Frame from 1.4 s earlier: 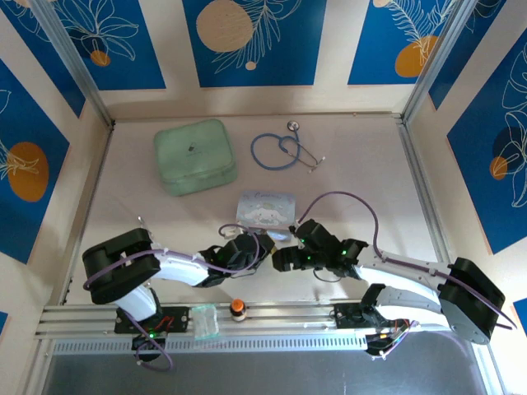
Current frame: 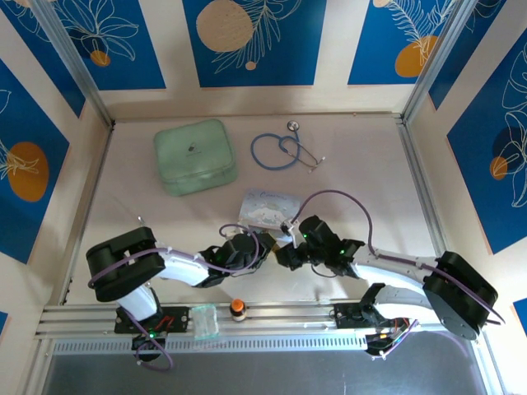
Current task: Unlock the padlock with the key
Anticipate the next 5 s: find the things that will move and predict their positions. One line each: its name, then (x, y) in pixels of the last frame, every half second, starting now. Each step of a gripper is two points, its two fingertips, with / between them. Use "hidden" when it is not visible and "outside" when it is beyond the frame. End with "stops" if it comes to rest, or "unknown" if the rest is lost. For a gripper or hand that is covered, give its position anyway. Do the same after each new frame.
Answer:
small brass padlock: hidden hidden hidden (267, 252) hidden hidden hidden hidden hidden (254, 249) hidden
robot's left gripper: (274, 242)/(275, 241) (273, 244)/(274, 242) (268, 248)/(270, 246) (259, 249)/(261, 248) (247, 249)/(253, 250) (250, 253)/(256, 254) (251, 253)/(255, 254) (248, 255)/(256, 257) (248, 260)/(254, 262) (258, 259)/(265, 261) (246, 249)/(256, 253)
robot's right gripper: (278, 253)/(281, 251) (279, 253)/(286, 251) (288, 248)/(301, 247) (290, 245)/(304, 246) (290, 244)/(305, 245) (291, 246)/(306, 247) (293, 247)/(308, 249) (294, 247)/(309, 249) stops

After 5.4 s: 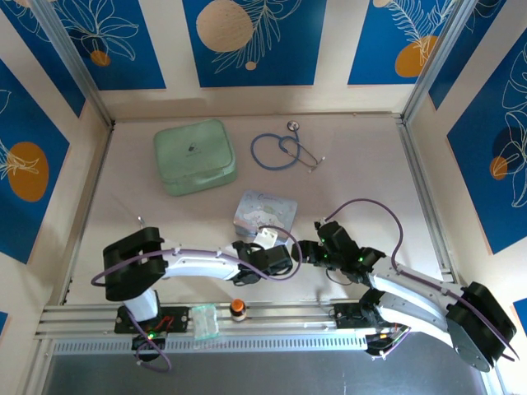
blue cartoon tin box: (265, 218) (265, 218) (268, 216) (268, 216) (268, 216) (268, 216) (268, 216) (268, 216) (269, 216) (276, 214) (281, 212)
small brass padlock: hidden hidden (260, 249) (259, 249) (260, 253) (257, 254) hidden hidden (263, 256) (273, 253) (282, 249)
small silver key: hidden hidden hidden hidden (256, 263) (255, 263) hidden hidden (262, 267) (272, 264) (280, 260)
robot's left gripper: (252, 252)/(261, 256) (257, 257)/(265, 260) (262, 257)/(266, 259) (264, 262)/(271, 266) (236, 235)/(267, 242) (219, 237)/(249, 239) (215, 240)/(244, 241) (216, 240)/(245, 241) (224, 222)/(253, 234) (257, 211)/(270, 234) (261, 217)/(266, 229)
robot's right gripper: (296, 249)/(313, 251) (296, 249)/(313, 251) (296, 250)/(314, 252) (298, 251)/(315, 253) (290, 253)/(311, 255) (262, 249)/(279, 248) (259, 253)/(272, 251) (257, 253)/(264, 252) (266, 253)/(269, 253) (276, 252)/(278, 252) (284, 246)/(285, 246)

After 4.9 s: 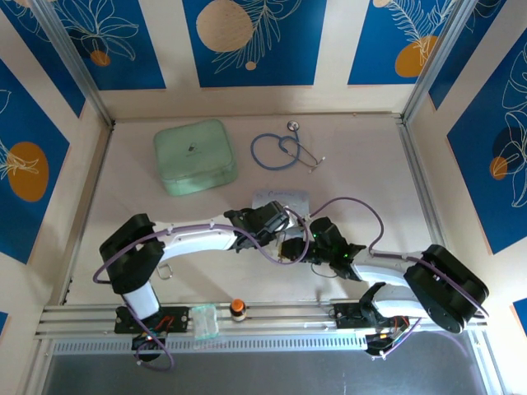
blue cartoon tin box: (281, 213) (283, 209) (285, 206) (286, 202) (285, 201) (284, 202) (277, 205) (273, 207) stops
small brass padlock: (282, 250) (284, 246) (287, 242) (293, 234) (303, 222) (306, 225) (309, 231) (313, 237) (317, 240) stops
small silver key: (280, 261) (282, 256) (284, 251) (289, 243) hidden (301, 235) (304, 241) (310, 246) (315, 250) stops
robot's left gripper: (260, 217)/(266, 230) (267, 221)/(271, 229) (271, 221)/(275, 229) (275, 220)/(279, 226) (275, 220)/(279, 227) (273, 218)/(278, 227) (250, 209)/(263, 228) (249, 204)/(267, 222) (239, 199)/(263, 218) (162, 197)/(195, 199) (139, 207)/(169, 204)
robot's right gripper: (282, 247)/(284, 247) (289, 244)/(290, 245) (289, 240)/(290, 241) (297, 231)/(298, 232) (305, 217)/(306, 219) (305, 221)/(306, 223) (305, 230)/(307, 231) (313, 235)/(319, 237) (317, 236)/(333, 241) (338, 198)/(367, 203) (346, 191)/(374, 196)

